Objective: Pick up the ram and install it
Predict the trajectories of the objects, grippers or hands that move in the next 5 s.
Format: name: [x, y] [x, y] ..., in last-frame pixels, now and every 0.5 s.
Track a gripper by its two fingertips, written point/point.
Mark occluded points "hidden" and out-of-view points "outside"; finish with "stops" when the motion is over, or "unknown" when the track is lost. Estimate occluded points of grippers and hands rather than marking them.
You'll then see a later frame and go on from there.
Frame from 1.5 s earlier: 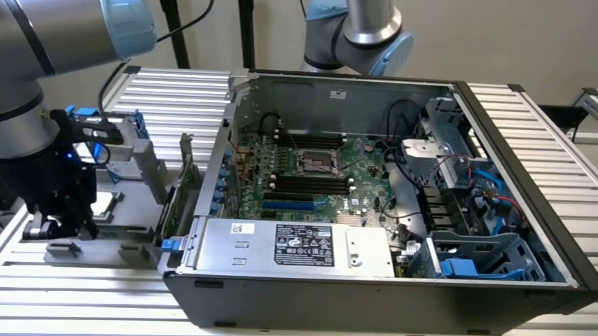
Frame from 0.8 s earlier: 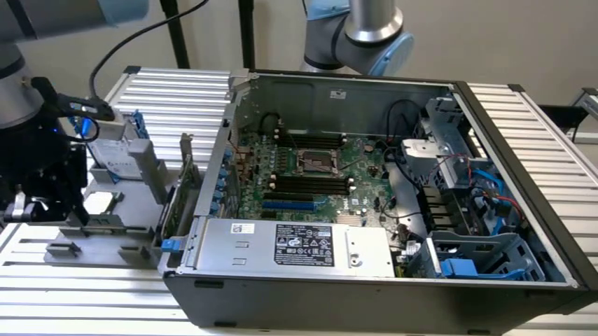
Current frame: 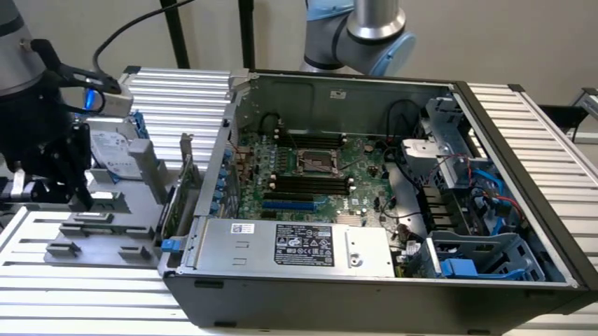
green RAM stick: [71, 202] [81, 193] [91, 184] [101, 175] [119, 165] [137, 157] [156, 156] [176, 155] [195, 152] [214, 149] [232, 146]
gripper: [83, 206]/[82, 208] [91, 195]/[89, 198] [102, 185]/[101, 187] [115, 175]/[114, 177] [130, 164]/[129, 167] [148, 158]/[147, 160] [168, 155]/[167, 157] [189, 155]/[188, 157] [208, 154]/[208, 156] [226, 151]/[226, 153] [245, 147]/[245, 149]

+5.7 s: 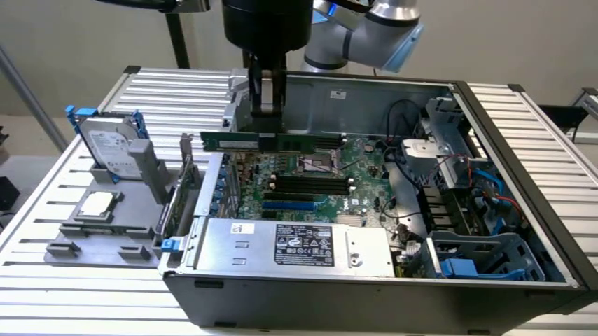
green RAM stick: [258, 142] [272, 138] [286, 135] [300, 132] [306, 129] [313, 127] [319, 124] [323, 124] [325, 124] stops
gripper: [270, 143]/[270, 145] [286, 139]/[286, 141] [298, 136]/[298, 138] [307, 133]/[308, 135] [316, 130]/[316, 132] [322, 127]/[322, 129] [326, 124]/[327, 126] [330, 123]/[330, 124] [333, 124]/[334, 126] stops

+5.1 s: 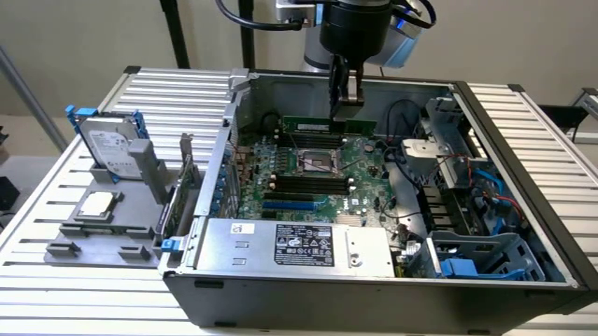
green RAM stick: [329, 126] [328, 127] [327, 128] [327, 129] [325, 131] [321, 136] [320, 140] [319, 145] [319, 149] [318, 154] [318, 158]
gripper: [335, 126]/[335, 128] [335, 126]/[335, 128] [335, 126]/[335, 128] [335, 127]/[335, 129] [332, 132]/[332, 133] [327, 136]/[327, 138] [325, 141]/[325, 143] [324, 145]/[324, 147] [323, 150]/[324, 151] [323, 154]/[323, 155] [323, 158]/[323, 160]

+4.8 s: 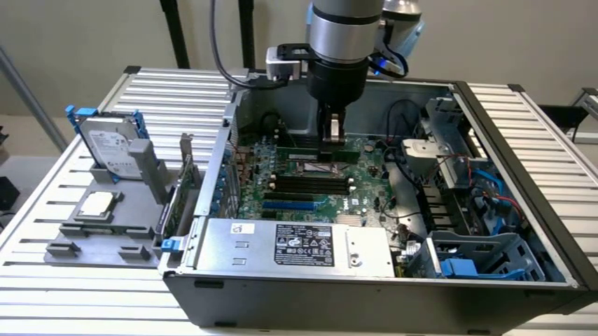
green RAM stick: [318, 157] [318, 161] [318, 165] [318, 168] [318, 172] [317, 174] [315, 177] [314, 179] stops
gripper: [323, 156]/[323, 158] [323, 160]/[323, 162] [324, 164]/[324, 166] [323, 168]/[323, 169] [323, 171]/[323, 173] [322, 174]/[322, 176] [320, 177]/[321, 178] [319, 178]/[319, 180] stops

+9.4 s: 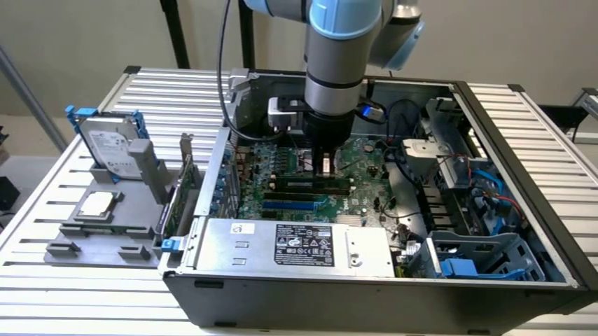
gripper: [317, 184]/[317, 185] [316, 184]/[317, 186] [317, 180]/[317, 185] [316, 173]/[317, 178] [315, 171]/[315, 173] [315, 172]/[315, 172] [315, 172]/[315, 172] [315, 172]/[315, 172] [315, 173]/[315, 173] [314, 177]/[314, 177] [313, 180]/[313, 180]

